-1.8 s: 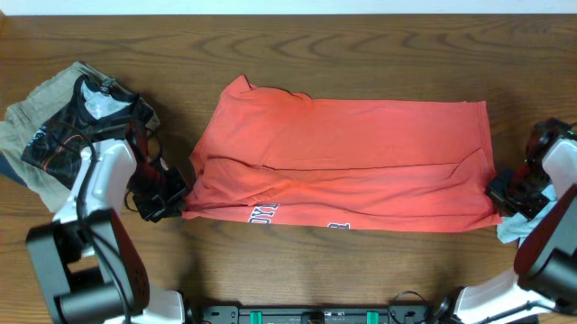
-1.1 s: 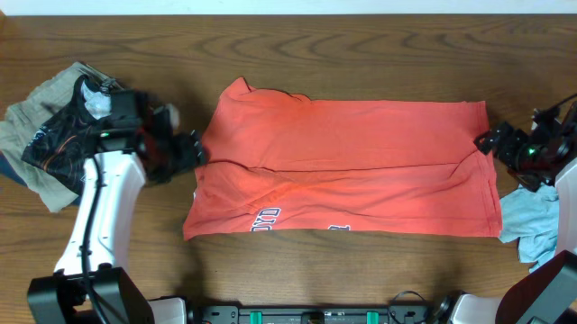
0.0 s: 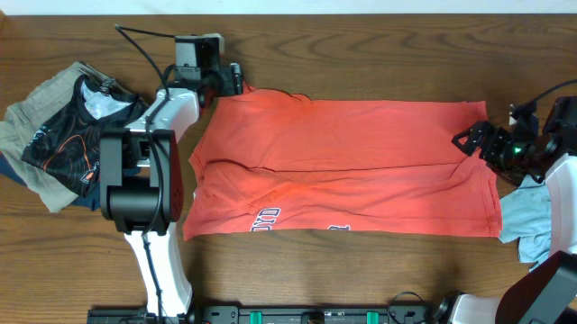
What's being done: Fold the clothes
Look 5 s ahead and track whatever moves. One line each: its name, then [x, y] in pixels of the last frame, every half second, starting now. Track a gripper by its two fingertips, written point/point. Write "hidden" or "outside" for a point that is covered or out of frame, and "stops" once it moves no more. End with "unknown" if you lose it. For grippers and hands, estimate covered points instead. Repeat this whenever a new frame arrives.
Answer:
red t-shirt with white lettering: [340, 164] [340, 164] [340, 164] [341, 166] [342, 167] [342, 167] [343, 174] [342, 190] [340, 196] stops
robot's left gripper: [217, 75]/[243, 74] [235, 84]/[246, 84] [237, 91]/[239, 91] [237, 112]/[238, 111] [237, 121]/[238, 121] [237, 122]/[238, 122] [226, 128]/[227, 128] [220, 161]/[221, 161] [207, 167]/[208, 167] [198, 163]/[199, 162] [202, 203]/[203, 203]
robot's right gripper: [454, 139]/[486, 161] [456, 141]/[485, 160] [474, 133]/[502, 149] [464, 99]/[499, 113] [461, 95]/[491, 108] [478, 106]/[478, 106] [487, 126]/[487, 126] [511, 159]/[511, 159] [512, 180]/[512, 180] [514, 183]/[514, 183] [513, 185]/[514, 185]

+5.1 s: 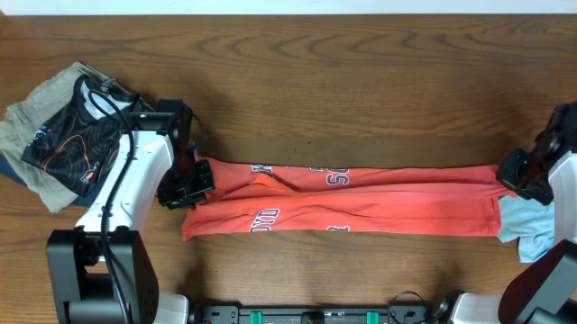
red t-shirt with white lettering: [341, 198] [341, 199] [341, 199] [341, 199] [341, 200] [348, 196] [341, 194] [328, 195] [315, 195] stops
robot's left gripper: [198, 205]/[201, 204] [189, 204]/[202, 200] [188, 202]/[203, 198] [188, 201]/[204, 197] [188, 199]/[204, 194] [189, 196]/[204, 191] [189, 196]/[204, 191] [189, 196]/[204, 191] [189, 196]/[204, 191] [188, 196]/[204, 191] [183, 195]/[210, 187]
robot's right gripper: [513, 184]/[515, 186] [512, 183]/[524, 191] [491, 175]/[519, 188] [470, 183]/[498, 194] [481, 185]/[481, 185] [494, 168]/[494, 168] [456, 161]/[456, 161] [392, 163]/[392, 163] [357, 171]/[377, 172] [379, 177]/[403, 177] [384, 187]/[409, 188]

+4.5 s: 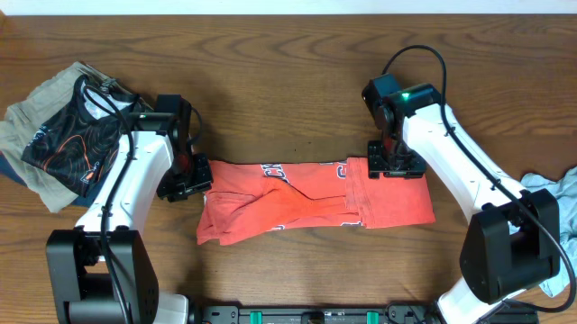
red t-shirt with white lettering: [315, 195] [315, 195] [315, 195] [306, 196] [298, 196] [295, 193] [319, 192] [325, 193] stops
robot's left gripper: [188, 196]/[204, 191] [183, 195]/[210, 187] [201, 203]/[226, 196] [220, 201]/[227, 199] [205, 202]/[206, 202] [200, 173]/[201, 173] [321, 173]/[322, 173] [349, 176]/[362, 176] [270, 156]/[285, 153] [243, 173]/[259, 168] [262, 182]/[279, 179]
robot's right gripper: [379, 177]/[403, 177] [384, 187]/[409, 188] [386, 187]/[411, 188] [396, 188]/[418, 190] [423, 183]/[445, 186] [440, 180]/[464, 185] [440, 181]/[464, 185] [439, 181]/[464, 185] [399, 175]/[421, 177] [332, 183]/[351, 177] [328, 203]/[338, 199]

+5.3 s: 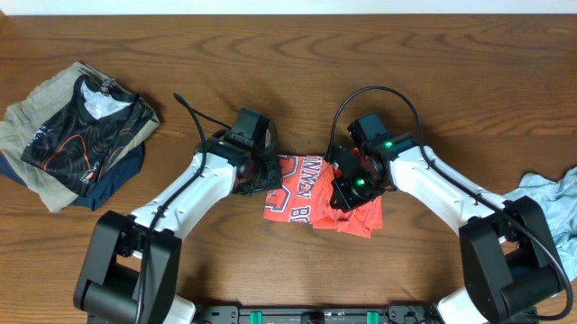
red t-shirt with white lettering: [325, 190] [341, 194] [371, 202] [376, 195] [372, 184] [372, 184] [371, 183] [358, 174] [189, 106] [122, 105] [95, 130]
robot's left gripper: [264, 182]/[282, 180] [266, 184]/[284, 181] [279, 180]/[296, 178] [302, 182]/[320, 183] [301, 175]/[325, 176] [315, 158]/[344, 159] [343, 165]/[362, 166] [334, 159]/[335, 159] [174, 84]/[176, 84] [81, 142]/[97, 108] [191, 114]/[225, 105]
robot's right gripper: [332, 204]/[332, 204] [380, 216]/[380, 216] [412, 208]/[412, 208] [405, 173]/[408, 174] [388, 166]/[398, 165] [405, 143]/[440, 143] [405, 152]/[439, 152] [405, 155]/[439, 155] [406, 158]/[439, 158] stops

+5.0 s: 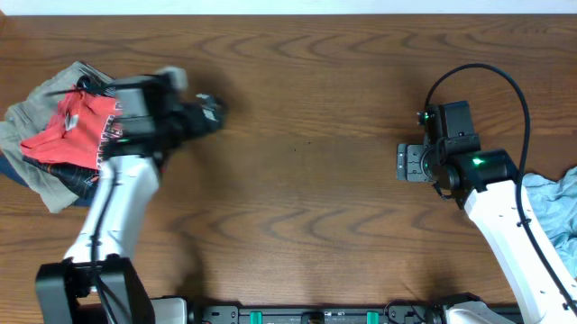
robot's left gripper: [199, 116]/[234, 109] [217, 187]/[256, 185] [170, 194]/[216, 188] [141, 203]/[196, 201] stops
robot's right gripper: [400, 159]/[442, 159] [386, 178]/[432, 177] [396, 172]/[444, 171] [432, 183]/[488, 184] [432, 199]/[488, 201] [432, 201]/[488, 203] [447, 201]/[506, 204] [441, 181]/[496, 184] [431, 172]/[483, 174] [423, 180]/[472, 180] [422, 180]/[472, 179]

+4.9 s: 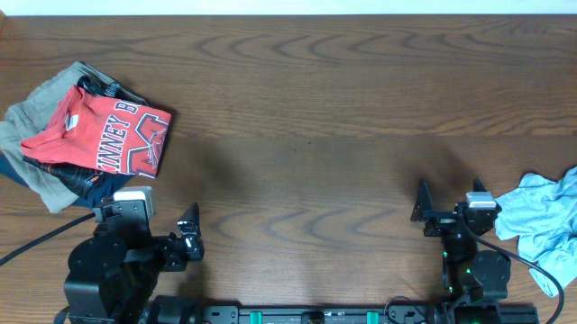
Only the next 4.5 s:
robot's left gripper: [142, 207]/[197, 205] [142, 207]/[197, 205] [143, 213]/[197, 212] [156, 219]/[205, 219] [159, 175]/[209, 178] [163, 181]/[211, 184] stops

